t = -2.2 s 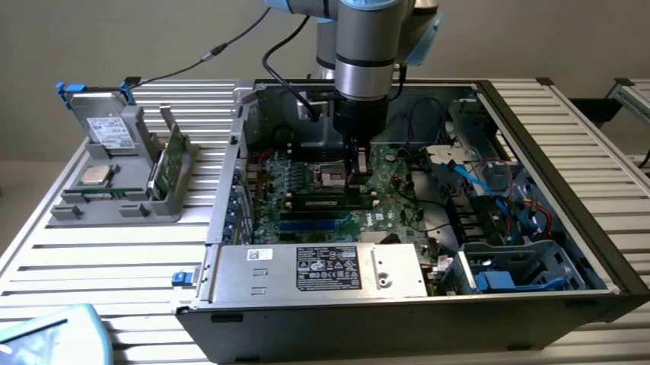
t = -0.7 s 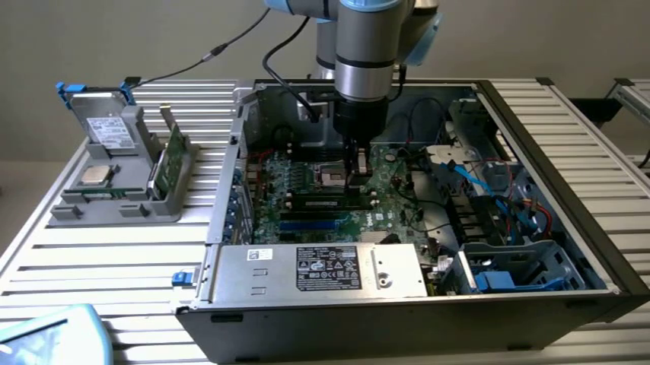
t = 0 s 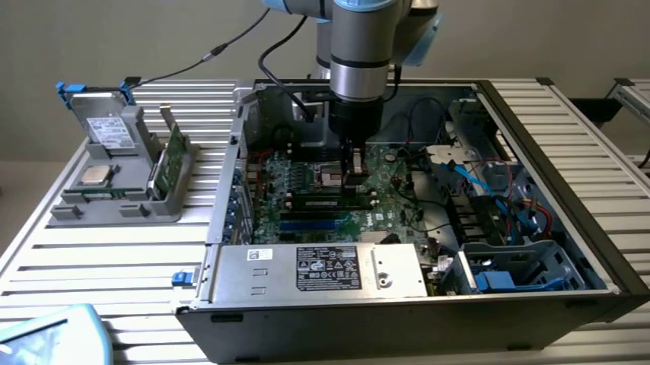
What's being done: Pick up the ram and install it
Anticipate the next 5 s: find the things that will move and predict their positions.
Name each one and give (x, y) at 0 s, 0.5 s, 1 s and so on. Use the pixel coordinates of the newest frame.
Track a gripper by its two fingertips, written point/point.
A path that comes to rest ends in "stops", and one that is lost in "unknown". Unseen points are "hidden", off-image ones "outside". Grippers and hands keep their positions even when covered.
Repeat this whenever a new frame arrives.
gripper: (347, 194)/(347, 195) (344, 194)/(344, 195) (342, 194)/(342, 195) (339, 194)/(339, 194) (336, 194)/(336, 194) (332, 194)/(332, 194) (329, 194)/(329, 194) stops

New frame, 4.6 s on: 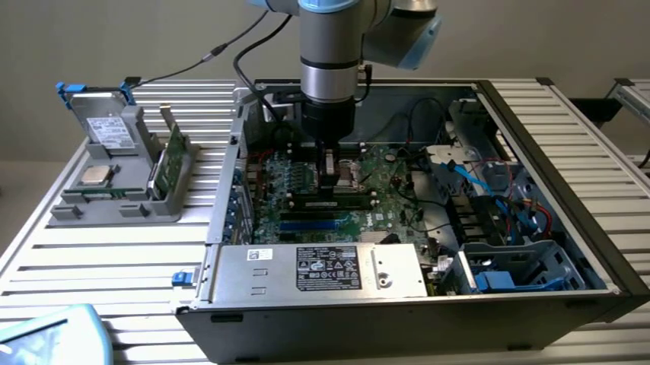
gripper: (325, 195)/(325, 195) (325, 193)/(325, 193) (325, 189)/(325, 189) (328, 185)/(328, 185) (333, 182)/(333, 183) (338, 181)/(338, 181) stops

